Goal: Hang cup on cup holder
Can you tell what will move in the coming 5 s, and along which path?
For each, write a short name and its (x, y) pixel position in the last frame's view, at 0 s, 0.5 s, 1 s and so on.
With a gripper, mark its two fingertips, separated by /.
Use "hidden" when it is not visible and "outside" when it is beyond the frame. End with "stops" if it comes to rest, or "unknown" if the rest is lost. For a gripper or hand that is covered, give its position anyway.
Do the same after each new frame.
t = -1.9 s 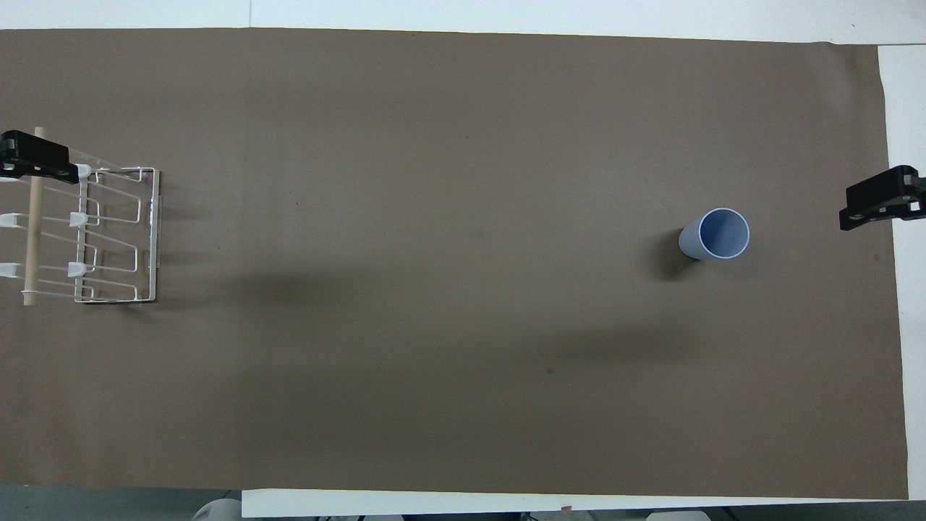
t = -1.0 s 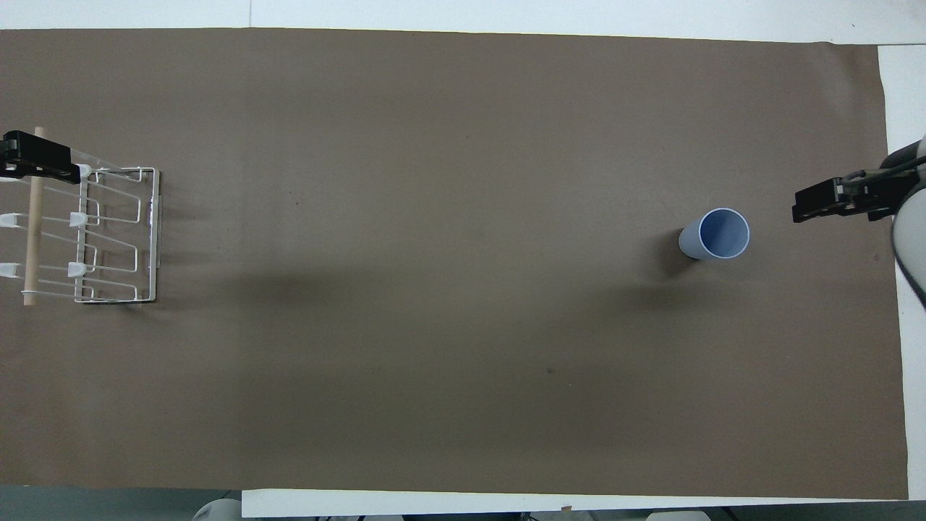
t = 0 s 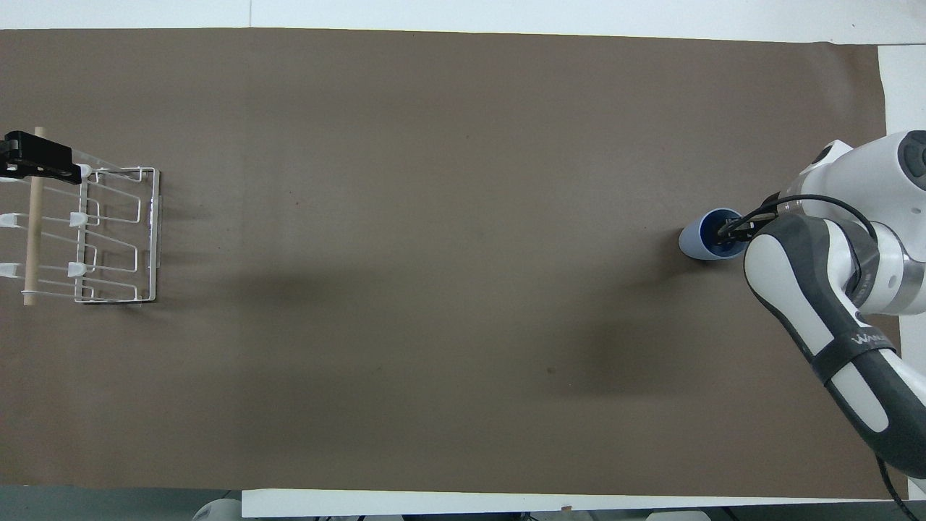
blue plastic cup: (715, 234) (711, 234) (702, 233) (584, 228) (454, 223) (378, 232) (362, 239) (365, 237) stops
robot's left gripper: (70, 174)/outside (69, 174)/outside (69, 174)/outside (70, 174)/outside (135, 191)/(73, 232) (229, 200)/(197, 267) (295, 193)/(283, 267) (324, 188)/(320, 263) (347, 194)/(345, 270) (357, 207)/(357, 262) (356, 205)/(357, 261)
robot's right gripper: (769, 230)/(722, 234) (743, 235)/(739, 235) (731, 231)/(729, 231) (608, 239)/(606, 238) (480, 237)/(478, 236) (405, 250)/(403, 249) (392, 257)/(390, 255) (394, 255)/(391, 253) (394, 254)/(392, 252) (396, 251)/(394, 249) (401, 251)/(391, 242)

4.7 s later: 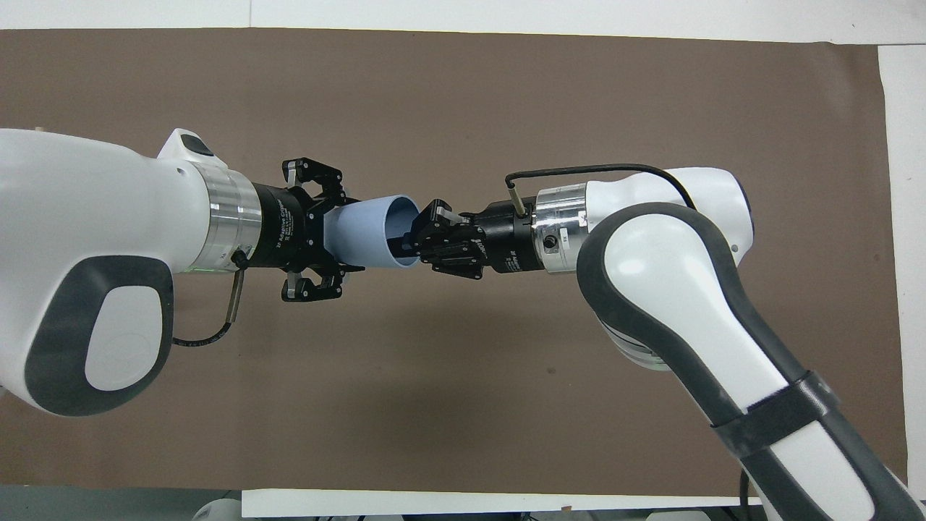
blue plastic cup: (369, 233) (365, 229) (257, 211) (106, 184) hidden hidden hidden hidden hidden hidden (109, 177)
robot's left gripper: (357, 206)/(357, 262) (353, 206)/(353, 262) (235, 188)/(236, 241) (64, 151)/(58, 205) (12, 110)/outside (11, 97)/outside (30, 107)/(8, 150) (51, 128)/(30, 169) (56, 127)/(34, 170) (71, 120)/(40, 173) (74, 89)/(35, 143)
robot's right gripper: (396, 250)/(394, 248) (422, 246)/(398, 224) (590, 200)/(543, 180) (749, 189)/(685, 183) (891, 213)/(803, 207) outside/(837, 224) outside/(844, 235) outside/(842, 236) outside/(843, 238) stops

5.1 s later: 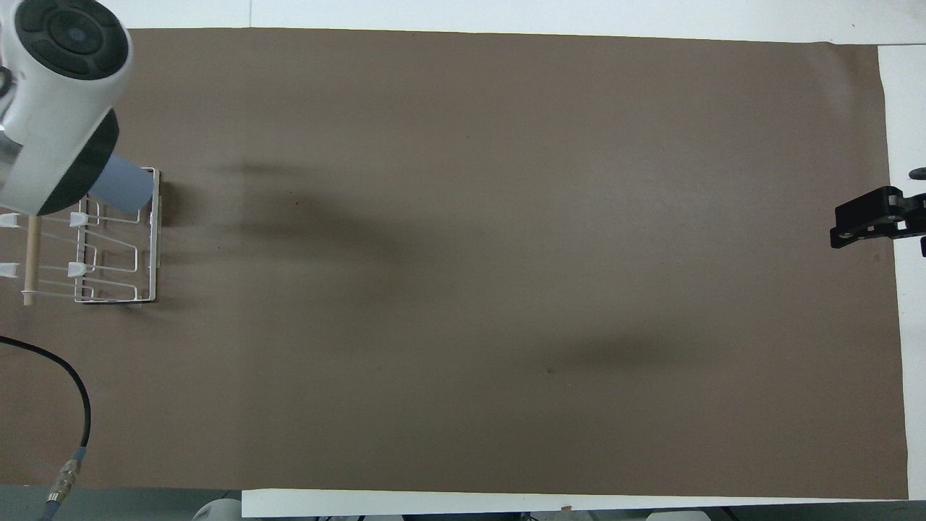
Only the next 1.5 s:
robot's left gripper: (72, 85)/(31, 140) (101, 108)/(47, 155) (93, 156)/(19, 177) (79, 174)/(2, 178)

